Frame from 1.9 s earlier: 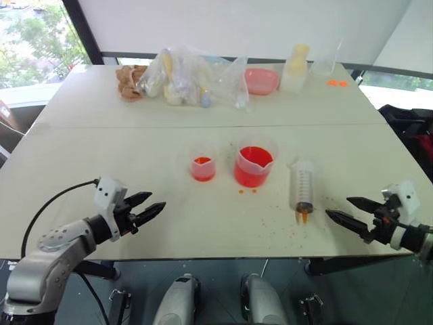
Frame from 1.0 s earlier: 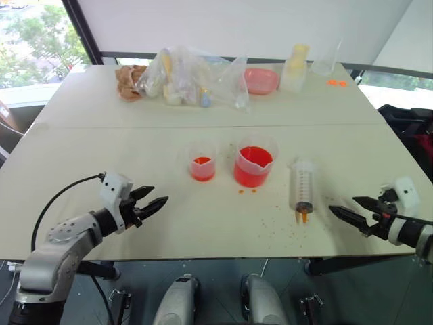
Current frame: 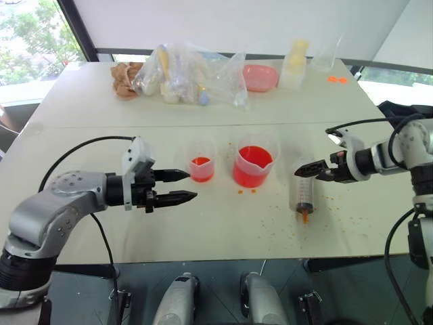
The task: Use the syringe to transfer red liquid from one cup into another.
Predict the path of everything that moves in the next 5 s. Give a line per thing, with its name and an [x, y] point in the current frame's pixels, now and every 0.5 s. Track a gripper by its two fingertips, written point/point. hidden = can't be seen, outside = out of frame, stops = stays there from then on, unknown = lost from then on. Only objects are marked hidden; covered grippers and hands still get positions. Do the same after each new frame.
clear plastic syringe with orange tip: [304, 186] [307, 186] [302, 106] [275, 88] [256, 113] [251, 119] [251, 121] [253, 121] [252, 123] [253, 121] [249, 119]
left gripper: [191, 175]/[198, 194] [192, 173]/[201, 191] [179, 111]/[190, 129] [207, 56]/[219, 79] [242, 50]/[253, 75] [253, 59]/[263, 85] [250, 56]/[261, 82] [260, 66]/[263, 77] [262, 77]/[263, 83] [259, 70]/[259, 77] [249, 48]/[256, 74]
right gripper: [294, 174]/[314, 177] [295, 179]/[311, 180] [289, 102]/[312, 99] [262, 87]/[289, 80] [243, 112]/[268, 106] [238, 117]/[262, 111] [239, 119]/[262, 113] [241, 118]/[264, 113] [242, 123]/[263, 118] [243, 124]/[264, 118] [237, 125]/[258, 119]

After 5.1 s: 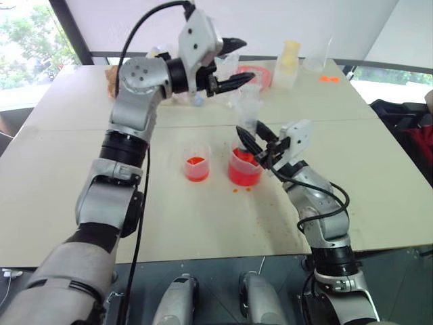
clear plastic syringe with orange tip: [248, 118] [256, 108] [197, 71] [189, 100] [187, 105] [187, 109] [188, 110] [186, 111] [185, 115] [189, 110] [195, 70]
left gripper: [247, 43]/[256, 74] [188, 113]/[194, 131] [161, 114]/[174, 132] [154, 74]/[171, 95] [164, 53]/[181, 77] [169, 39]/[185, 64] [173, 44]/[184, 61] [180, 57]/[183, 65] [177, 70]/[180, 77] [178, 70]/[188, 81] [147, 92]/[162, 108]
right gripper: [236, 126]/[257, 120] [244, 110]/[267, 104] [183, 79]/[209, 73] [178, 108]/[199, 100] [177, 111]/[198, 103] [177, 114]/[198, 107] [177, 116]/[198, 108] [175, 116]/[196, 108] [173, 118]/[193, 110] [178, 109]/[198, 103] [182, 64]/[208, 63]

